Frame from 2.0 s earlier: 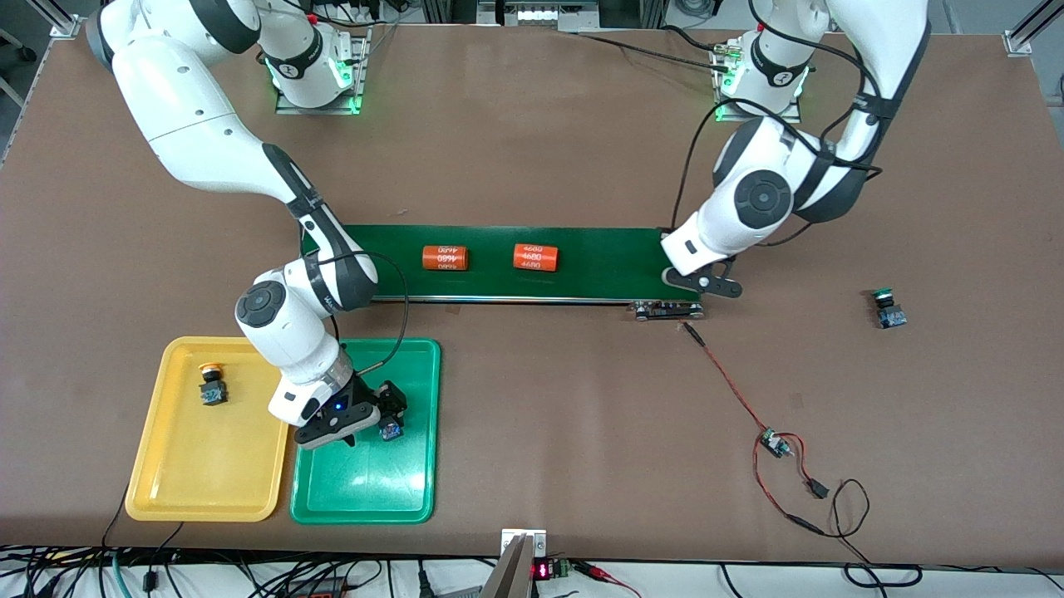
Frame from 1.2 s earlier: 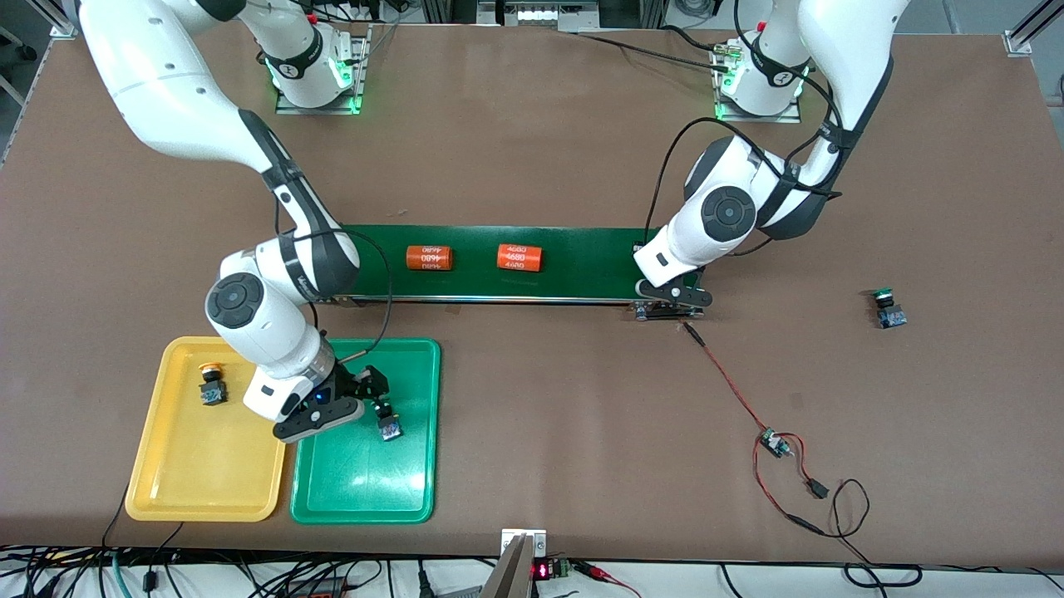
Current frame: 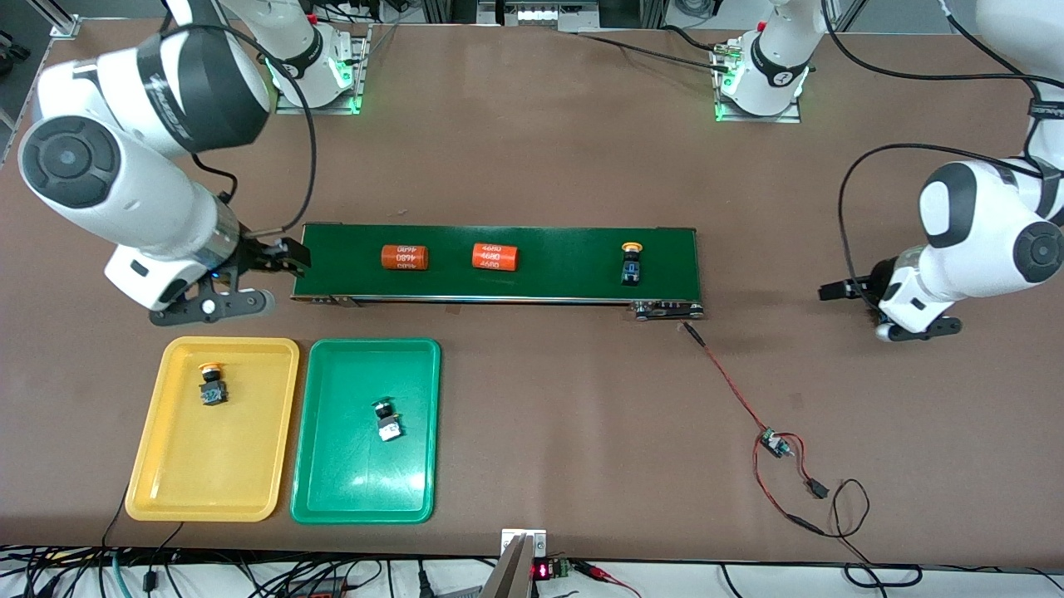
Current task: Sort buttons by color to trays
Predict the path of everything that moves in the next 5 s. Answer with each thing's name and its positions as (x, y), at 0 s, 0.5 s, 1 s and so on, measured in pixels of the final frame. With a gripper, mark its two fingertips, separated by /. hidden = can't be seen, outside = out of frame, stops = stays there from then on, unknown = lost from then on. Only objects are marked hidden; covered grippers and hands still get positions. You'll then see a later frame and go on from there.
orange cylinder: (404, 257) (395, 257) (387, 257) (377, 257) (368, 256) (358, 256) (350, 256) (341, 256) (333, 256) (323, 256) (312, 256)
orange cylinder: (494, 257) (486, 257) (476, 256) (467, 256) (459, 256) (449, 256) (439, 256) (431, 256) (422, 256) (413, 256) (402, 256)
yellow-capped push button: (632, 262) (622, 262) (613, 262) (605, 262) (596, 262) (586, 262) (577, 262) (568, 261) (559, 261) (549, 261) (538, 261)
robot's left gripper: (820, 295)/(863, 289) (866, 302)/(908, 293) (864, 308)/(905, 300) (870, 309)/(910, 303) (876, 309)/(915, 306) (873, 312)/(912, 310) (875, 324)/(915, 323) (878, 324)/(917, 325) (885, 319)/(925, 322) (879, 318)/(918, 322) (877, 319)/(902, 321)
robot's right gripper: (237, 283)/(298, 274) (218, 260)/(280, 254) (212, 260)/(274, 255) (207, 260)/(269, 257) (207, 259)/(270, 257) (209, 258)/(271, 256) (212, 253)/(274, 250) (268, 254)/(328, 255) (319, 237)/(374, 239) (296, 207)/(349, 212) (302, 210)/(353, 217)

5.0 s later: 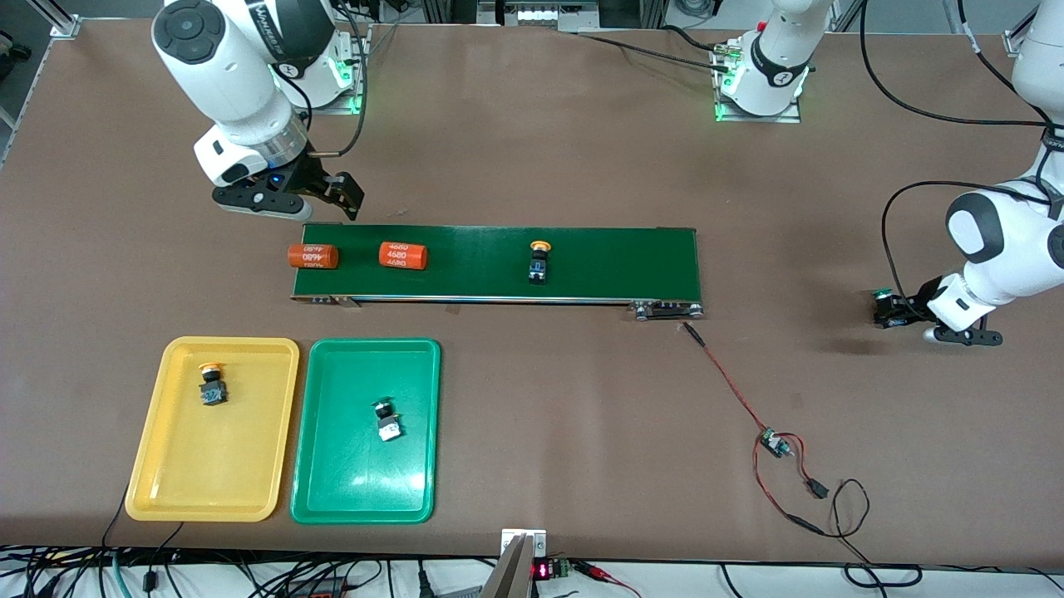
orange cylinder: (313, 256) (301, 257) (288, 254) (274, 251) stops
orange cylinder: (402, 256) (393, 256) (382, 255) (372, 255) (362, 254) (352, 254) (343, 254) (335, 254) (325, 254) (315, 254) (305, 255)
yellow-capped push button: (539, 261) (529, 261) (519, 261) (508, 261) (498, 261) (488, 261) (480, 261) (470, 261) (460, 261) (450, 261) (441, 261)
green-capped push button: (888, 307) (888, 303) hidden hidden hidden hidden hidden (660, 266) (653, 266) (645, 266) (637, 266)
robot's left gripper: (876, 319)/(903, 322) (874, 315)/(893, 317) (840, 301)/(859, 306) (748, 288)/(768, 296) (693, 272)/(712, 279) (655, 264)/(674, 269) (652, 272)/(671, 276) (651, 274)/(670, 278) (643, 280)/(685, 292) (705, 280)/(756, 288) (764, 297)/(817, 300)
robot's right gripper: (301, 209)/(352, 216) (341, 217)/(390, 222) (356, 224)/(404, 230) (377, 231)/(425, 236) (395, 242)/(442, 245) (396, 244)/(443, 246) (396, 244)/(443, 247) (398, 247)/(445, 249) (410, 252)/(455, 254) (414, 256)/(458, 257) (415, 261)/(455, 262)

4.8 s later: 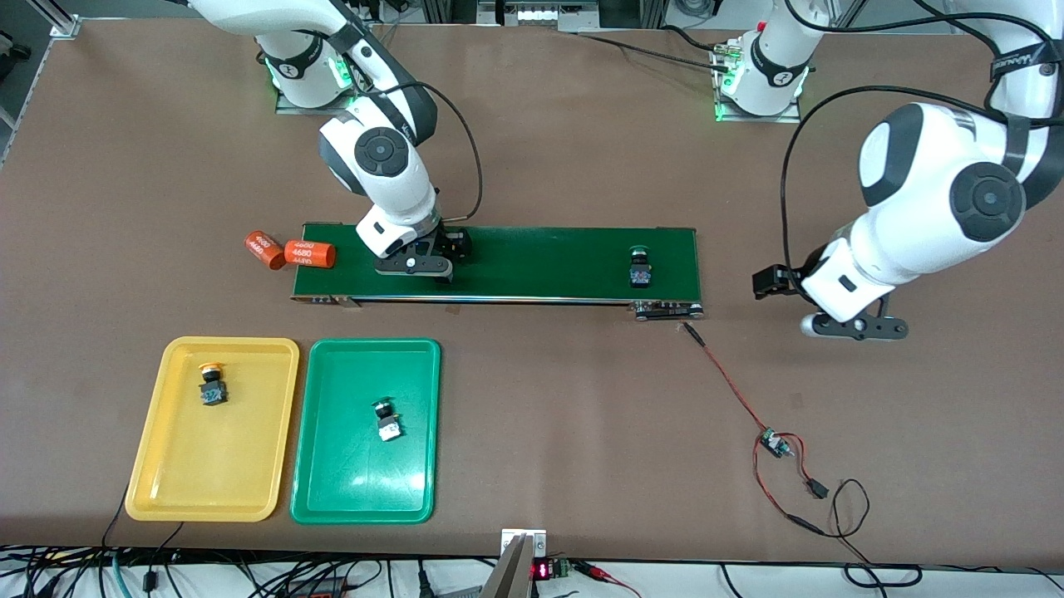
orange cylinder: (309, 254) (296, 256) (285, 256) hidden (303, 238) stops
yellow-capped push button: (444, 261) (435, 261) (427, 261) hidden hidden hidden (215, 357) (235, 376) (244, 390) stops
green-capped push button: (640, 266) (630, 266) (619, 266) (609, 266) (599, 266) (589, 266) (579, 266) (568, 266) (559, 266) (548, 266) (538, 265)
robot's left gripper: (758, 294)/(811, 297) (775, 300)/(828, 301) (813, 298)/(871, 297) (877, 302)/(937, 296) (890, 273)/(952, 267) (913, 249)/(977, 243) (916, 251)/(981, 245) (921, 248)/(987, 246) (933, 247)/(1002, 246) stops
robot's right gripper: (415, 259)/(457, 260) (413, 267)/(450, 268) (422, 274)/(437, 274) (376, 292)/(394, 293) (254, 316)/(273, 312) (192, 359)/(209, 352) (211, 379)/(227, 371) (228, 392)/(243, 385) (225, 398)/(249, 387) (228, 393)/(273, 377) (279, 333)/(330, 327)

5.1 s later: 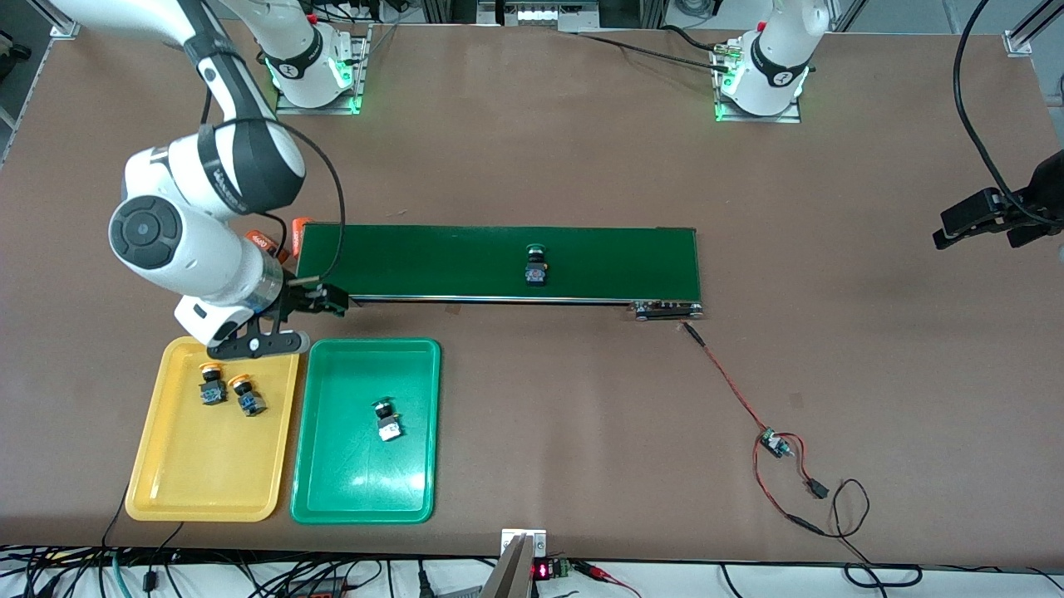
green-capped push button: (535, 264) (526, 264) (516, 264) (507, 264) (497, 264) (487, 264) (477, 264) (468, 264) (458, 264) (452, 264) hidden
robot's right gripper: (286, 319)/(338, 313) (350, 276)/(403, 275) (396, 279)/(447, 279) (406, 272)/(456, 276) (424, 270)/(472, 275) (430, 273)/(477, 277) (435, 269)/(482, 272) (430, 257)/(476, 260) (423, 264)/(467, 266) (420, 269)/(462, 271) (429, 274)/(448, 275)

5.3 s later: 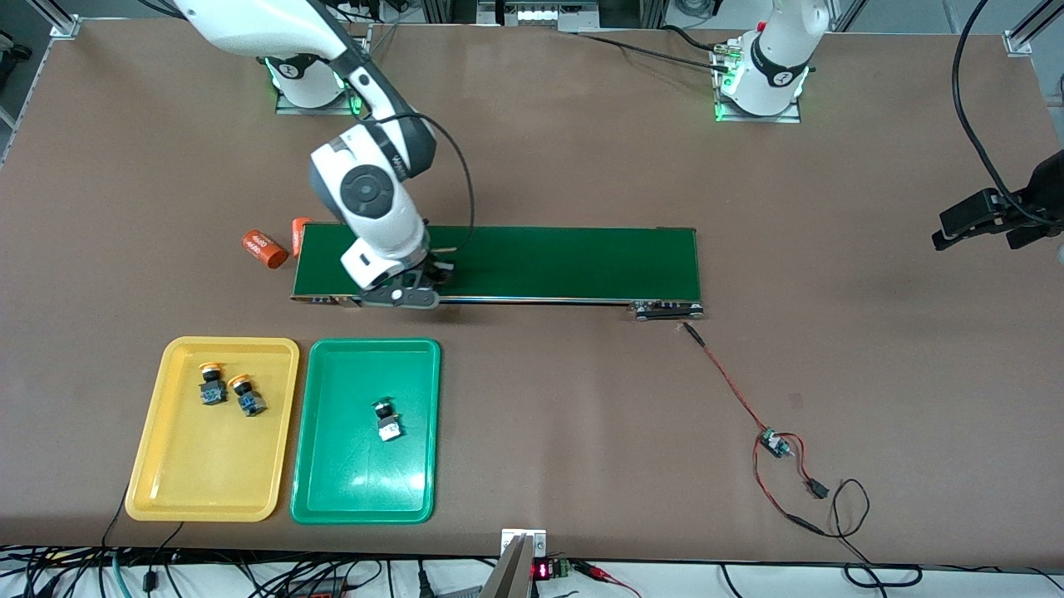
green-capped push button: hidden (293, 337) (305, 359) (317, 387) (321, 399) (328, 409) stops
robot's right gripper: (417, 283)/(436, 284) (313, 321)/(336, 320) (290, 377)/(312, 374) (307, 399)/(328, 394) (308, 415)/(328, 409) (304, 419)/(339, 409) (297, 413)/(344, 400) (240, 367)/(295, 355) (139, 286)/(205, 279) (94, 236)/(162, 239) (60, 205)/(129, 211)

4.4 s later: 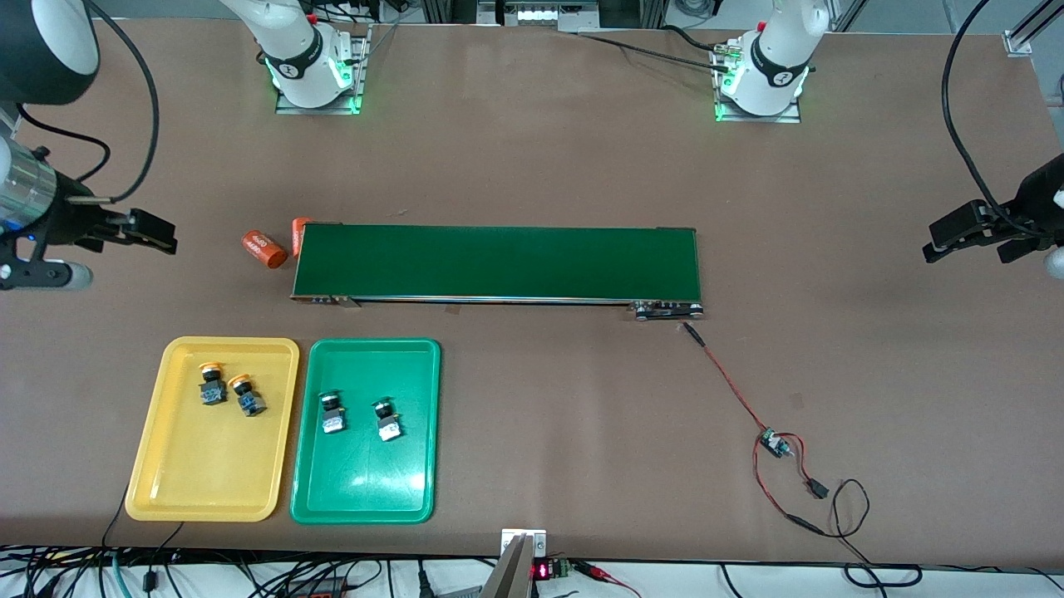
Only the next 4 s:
robot's left gripper: (927, 256)/(996, 257) (926, 255)/(995, 256) (928, 253)/(996, 253) (925, 247)/(993, 247) (924, 238)/(992, 238) stops
robot's right gripper: (105, 247)/(172, 249) (61, 206)/(131, 212) (66, 203)/(134, 209) (78, 206)/(143, 212) (88, 201)/(153, 204) (85, 181)/(151, 182) (92, 184)/(157, 185) (123, 190)/(186, 186) (122, 193)/(185, 190)

